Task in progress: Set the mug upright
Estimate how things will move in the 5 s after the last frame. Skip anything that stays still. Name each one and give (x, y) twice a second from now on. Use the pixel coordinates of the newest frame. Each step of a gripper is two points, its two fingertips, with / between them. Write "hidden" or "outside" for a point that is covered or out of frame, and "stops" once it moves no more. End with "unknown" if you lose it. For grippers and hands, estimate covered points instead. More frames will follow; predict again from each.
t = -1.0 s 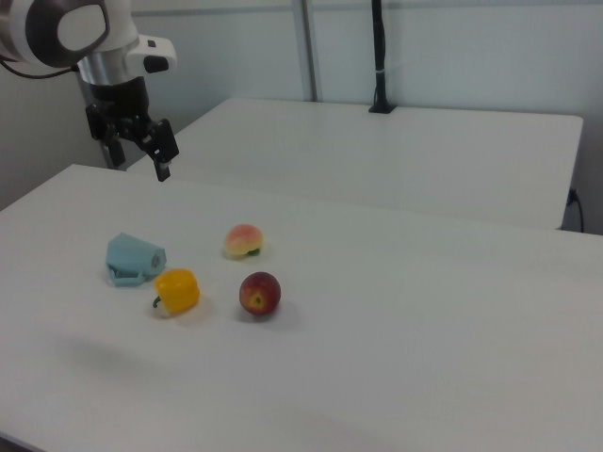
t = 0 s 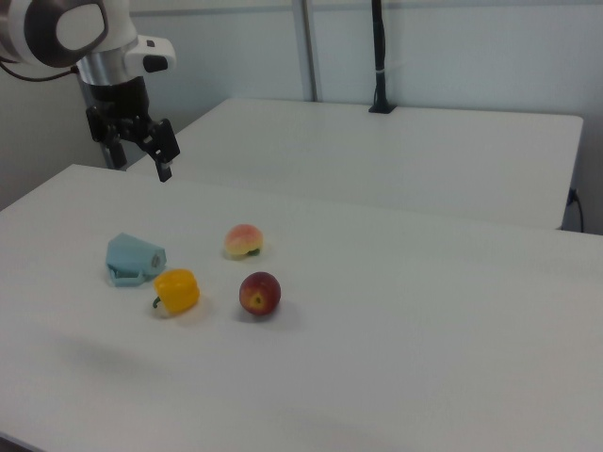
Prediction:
light blue mug: (135, 259) (135, 259) (135, 259) (135, 259) (135, 259) (137, 259) (142, 260) (145, 259) (138, 241) (160, 232) (199, 228)
gripper: (166, 179)/(126, 167) (140, 178)/(99, 177) (114, 194)/(88, 196) (109, 216)/(91, 217) (119, 231)/(103, 234) (130, 241)/(116, 246) (148, 248)/(139, 254) (154, 246)/(150, 248) (148, 233)/(147, 233) (163, 220)/(160, 220) (217, 226)/(213, 225)

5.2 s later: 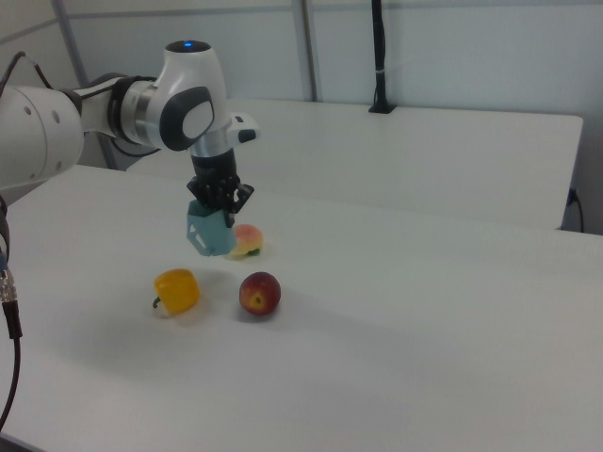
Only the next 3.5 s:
light blue mug: (211, 227) (275, 255) (313, 276) (316, 286) (320, 297) (322, 303) stops
gripper: (231, 225)/(227, 225) (297, 244)/(293, 243) (347, 287)/(343, 287) (347, 301)/(339, 301) (363, 277)/(317, 273) (264, 172)/(223, 159) (170, 153)/(134, 137) (185, 163)/(144, 152)

